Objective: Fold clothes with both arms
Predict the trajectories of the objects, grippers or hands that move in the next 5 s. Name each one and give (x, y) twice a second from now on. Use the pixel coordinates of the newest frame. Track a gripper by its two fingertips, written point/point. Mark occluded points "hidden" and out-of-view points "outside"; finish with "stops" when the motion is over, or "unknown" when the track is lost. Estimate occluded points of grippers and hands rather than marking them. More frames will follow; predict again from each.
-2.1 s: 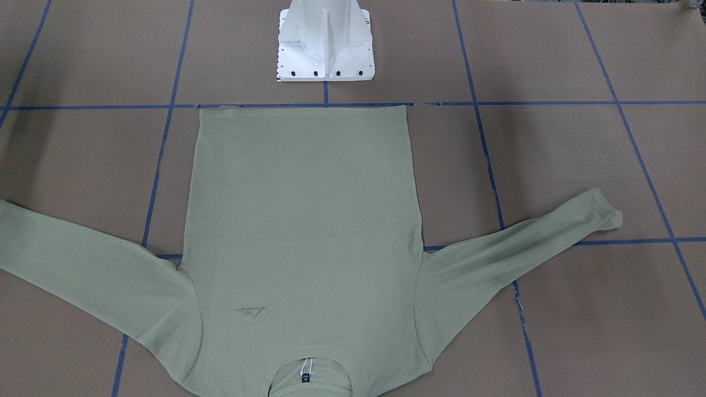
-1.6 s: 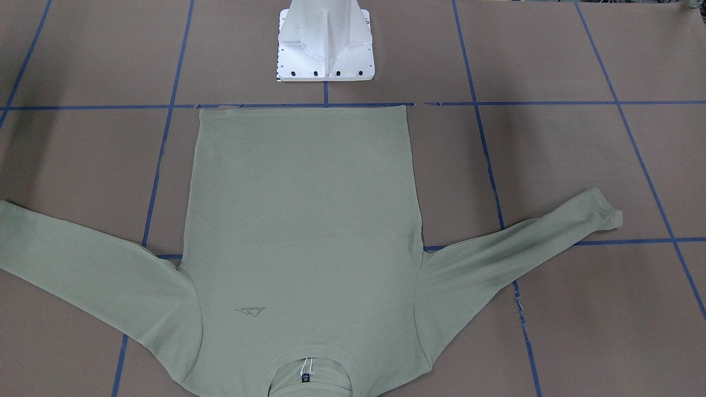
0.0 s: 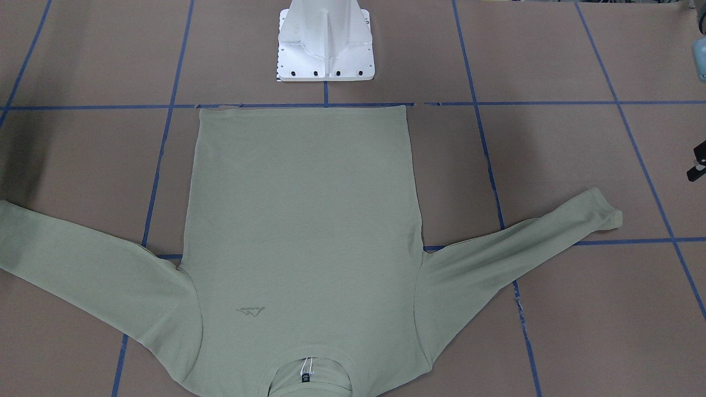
robot's right gripper: outside outside outside outside (3, 225)/outside (6, 224)/outside (5, 224)/outside (4, 224)/outside outside outside outside

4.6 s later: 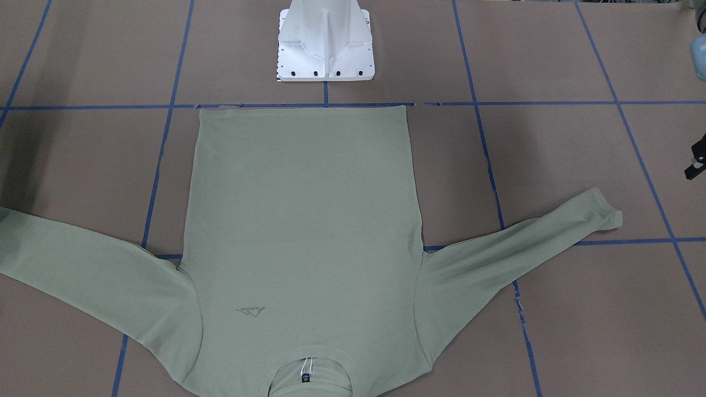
olive green long-sleeve shirt: (296, 260) (296, 260) (298, 260) (307, 260) (316, 259) (324, 259) stops
robot's left gripper: outside/(689, 178) outside/(689, 178) outside/(689, 178) outside/(689, 178) outside/(689, 179) outside/(690, 179) outside/(690, 179) outside/(690, 180) outside/(691, 183) outside/(676, 196) (682, 206)/(643, 204)
robot's right gripper: outside outside (26, 224)/(24, 225) (112, 246)/(111, 246) (270, 240)/(268, 241) (364, 231)/(362, 232) (383, 243)/(381, 244) (424, 240)/(410, 245) (445, 230)/(403, 245) (404, 225)/(359, 237) (321, 214)/(273, 220)

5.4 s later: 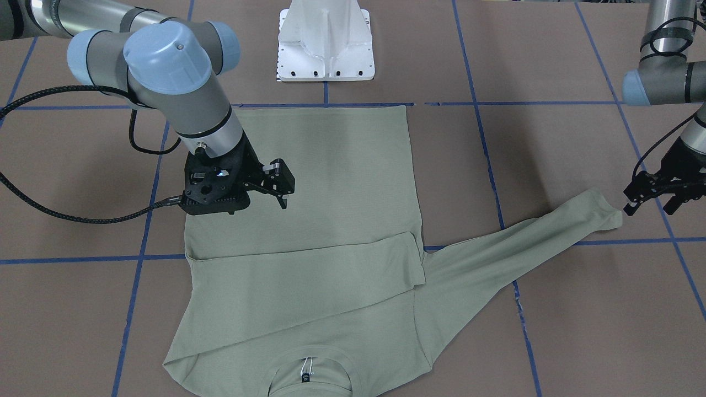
robot's left gripper: (665, 213)/(628, 214) (641, 216)/(606, 217) (635, 217)/(600, 219) (627, 215)/(592, 217) (627, 210)/(593, 212) (625, 209)/(592, 212) (620, 208)/(588, 211) (620, 208)/(590, 210) (617, 208)/(591, 210) (612, 209)/(591, 211) (601, 209)/(598, 210)
robot's right gripper: (284, 206)/(236, 211) (275, 206)/(228, 211) (274, 207)/(227, 212) (273, 208)/(225, 212) (272, 208)/(225, 212) (272, 208)/(225, 212) (268, 208)/(220, 213) (266, 206)/(218, 211) (265, 205)/(217, 210) (263, 206)/(215, 211) (255, 209)/(207, 213)

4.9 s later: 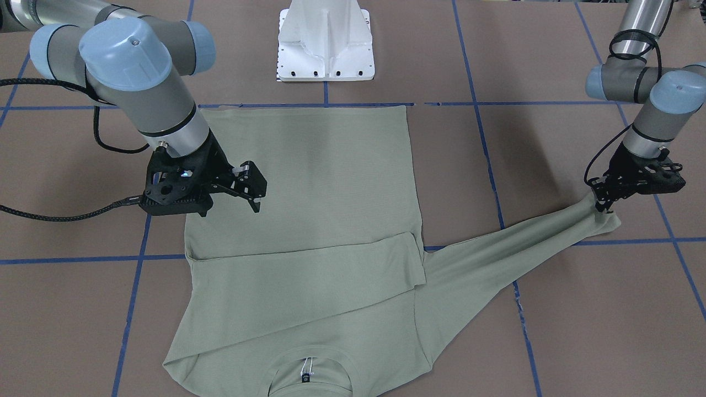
olive green long-sleeve shirt: (325, 259) (324, 259) (322, 259) (317, 259) (310, 258) (307, 257) stops
robot's left gripper: (602, 210)/(598, 210) (593, 195)/(591, 195) (557, 194)/(555, 195) (496, 218)/(493, 218) (388, 245)/(385, 245) (249, 222)/(247, 222) (228, 220)/(226, 220) (210, 205)/(205, 206) (215, 199)/(176, 200) (260, 197)/(214, 197) (334, 160)/(290, 154)
robot's right gripper: (256, 209)/(208, 213) (241, 204)/(193, 209) (196, 186)/(149, 190) (121, 173)/(74, 176) (45, 159)/outside (12, 154)/outside (9, 159)/outside (10, 163)/outside (11, 164)/outside (19, 161)/outside (80, 156)/(39, 161)

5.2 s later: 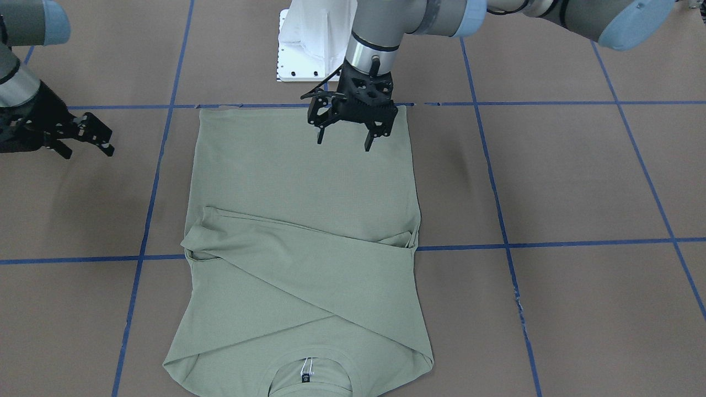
robot's left gripper: (365, 150)/(322, 142) (414, 137)/(373, 130) (423, 133)/(382, 125) (425, 133)/(384, 126) (425, 130)/(384, 122) (425, 128)/(384, 119) (424, 123)/(383, 114) (425, 123)/(384, 114) (427, 124)/(386, 115) (424, 122)/(385, 115) (406, 109)/(372, 110)
robot's right gripper: (113, 154)/(74, 156) (183, 131)/(147, 131) (210, 119)/(176, 119) (220, 119)/(187, 118) (221, 118)/(190, 118) (219, 118)/(195, 118) (219, 118)/(196, 118) (214, 120)/(202, 119) (210, 119)/(208, 119) (214, 114)/(212, 114) (216, 110)/(215, 110)

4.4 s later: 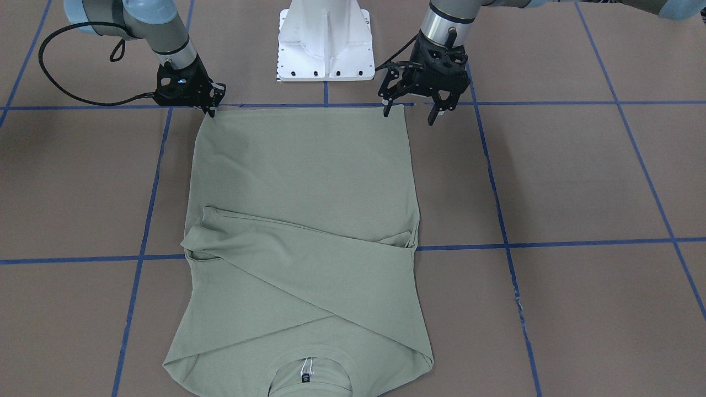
olive green long-sleeve shirt: (302, 256) (302, 256) (302, 256) (302, 256) (302, 256) (302, 255) (302, 252) (305, 226) (309, 194) (312, 168) (311, 156)
robot's left gripper: (427, 124)/(387, 116) (407, 110)/(372, 110) (415, 111)/(383, 115) (416, 111)/(387, 114) (411, 112)/(391, 114) (400, 111)/(395, 112) (396, 99)/(394, 99) (399, 63)/(397, 63) (398, 21)/(396, 21) (398, 6)/(396, 6) (396, 2)/(394, 2)
robot's right gripper: (213, 116)/(212, 116) (216, 111)/(214, 111) (217, 111)/(216, 111) (219, 111)/(217, 111) (218, 112)/(216, 112) (216, 113)/(215, 113) (209, 110)/(207, 110) (202, 76)/(200, 76) (206, 36)/(204, 36) (205, 20)/(204, 21) (205, 20)/(204, 21)

